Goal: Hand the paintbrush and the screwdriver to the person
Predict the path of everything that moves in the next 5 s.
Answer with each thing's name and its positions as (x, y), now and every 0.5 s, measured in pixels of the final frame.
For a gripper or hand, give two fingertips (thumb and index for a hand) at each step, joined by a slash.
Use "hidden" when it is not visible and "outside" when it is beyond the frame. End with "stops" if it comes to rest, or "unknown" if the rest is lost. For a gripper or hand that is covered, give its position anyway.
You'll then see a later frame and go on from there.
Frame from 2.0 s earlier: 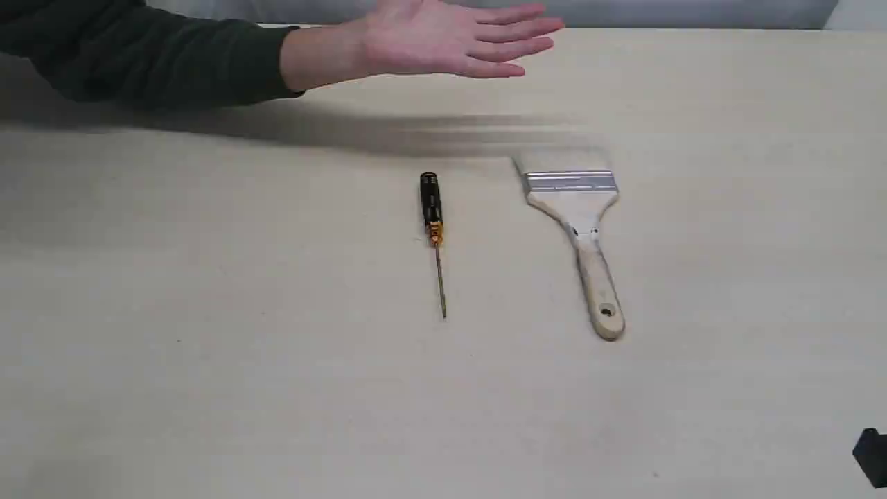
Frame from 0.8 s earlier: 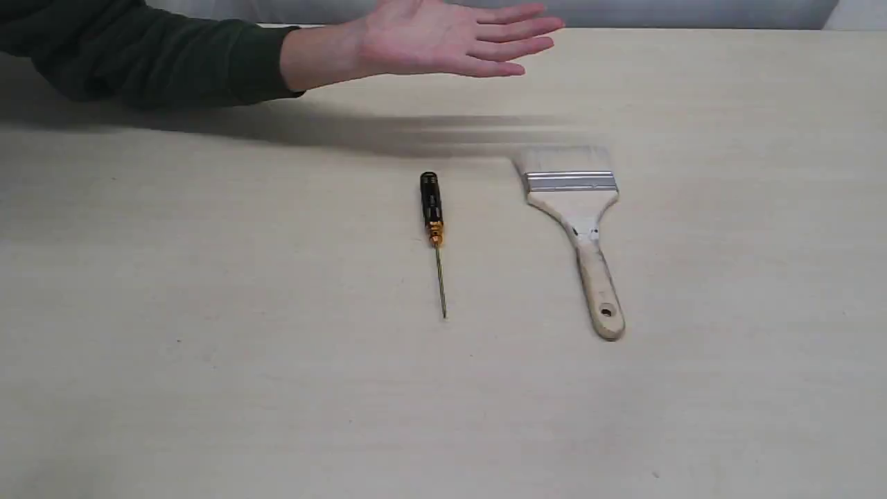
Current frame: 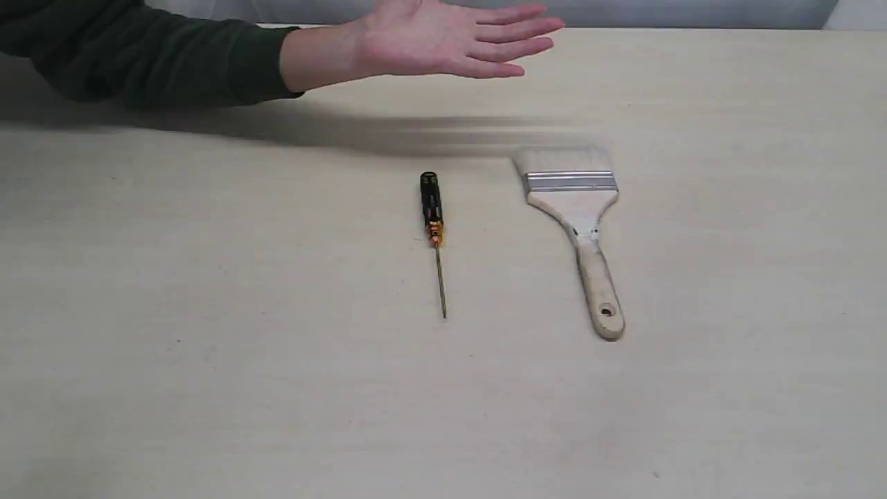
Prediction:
robot's right gripper: outside outside outside outside (810, 33)/(816, 34) (611, 88)/(627, 87) (570, 153)/(616, 149) (569, 231)/(632, 223) (557, 238)/(618, 232) (547, 230)/(603, 226) (559, 234)/(596, 231)

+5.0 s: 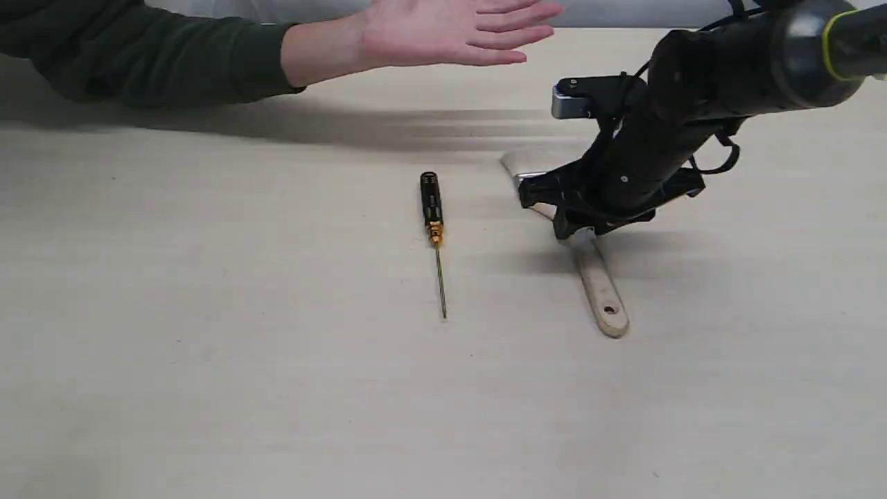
wide wooden paintbrush: (575, 230) (582, 223) (604, 189) (643, 113) (656, 37) (617, 17) hidden (474, 19) (435, 14) (377, 6) (222, 105)
person's hand: (443, 0)/(542, 0) (443, 0)/(542, 0) (443, 0)/(542, 0) (443, 0)/(542, 0) (443, 0)/(542, 0) (443, 0)/(542, 0) (442, 0)/(542, 1) (438, 0)/(538, 4) (408, 0)/(489, 4) (364, 0)/(417, 1) outside
robot's right gripper: (559, 234)/(596, 231) (564, 228)/(602, 224) (588, 194)/(628, 189) (617, 120)/(661, 116) (643, 28)/(691, 26) outside outside (448, 15)/(482, 14) outside (464, 41)/(528, 35) (436, 147)/(489, 132)

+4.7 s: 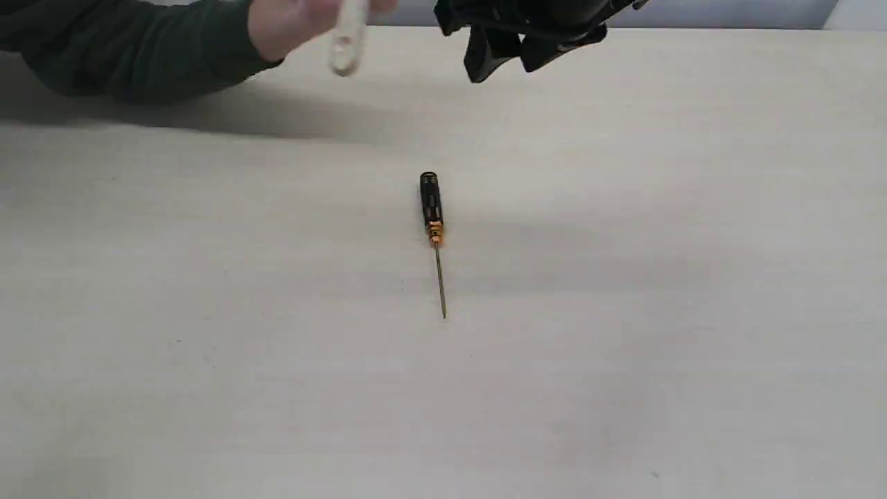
wide wooden paintbrush: (353, 3) (134, 173) (3, 274) stops
black and gold screwdriver: (435, 240) (435, 240) (439, 239) (448, 237) (458, 235) (444, 208) (435, 122) (437, 40) (458, 31) (490, 44) (484, 28)
person's hand: (346, 0)/(388, 0) outside outside outside (456, 0)/(563, 21) (454, 0)/(564, 21) (452, 0)/(564, 21) (452, 0)/(564, 21) (452, 0)/(562, 13) (454, 0)/(555, 3) (453, 0)/(516, 0)
robot's right gripper: (463, 79)/(517, 70) (424, 184)/(484, 167) (408, 209)/(465, 196) (399, 216)/(454, 206) (430, 216)/(459, 209) (413, 204)/(432, 199) (384, 92)/(406, 87) (410, 8)/(433, 2) (435, 13)/(456, 5) (460, 23)/(501, 14) outside

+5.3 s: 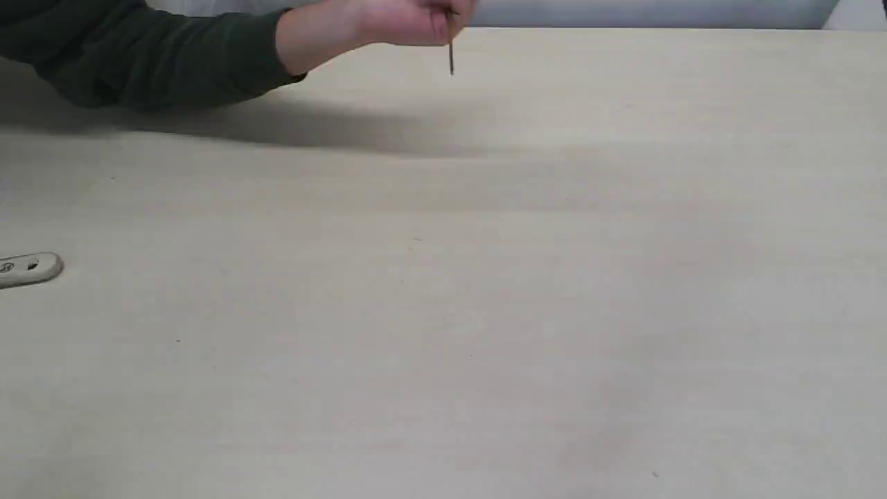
black and gold screwdriver: (450, 8) hidden hidden (4, 322) (3, 306) stops
robot's right gripper: outside outside (665, 36)/(672, 35) (756, 162)/(763, 160) (840, 203)/(846, 199) (864, 239)/(871, 234) (803, 305)/(808, 303) (802, 306)/(807, 304) (834, 306)/(840, 303) outside outside

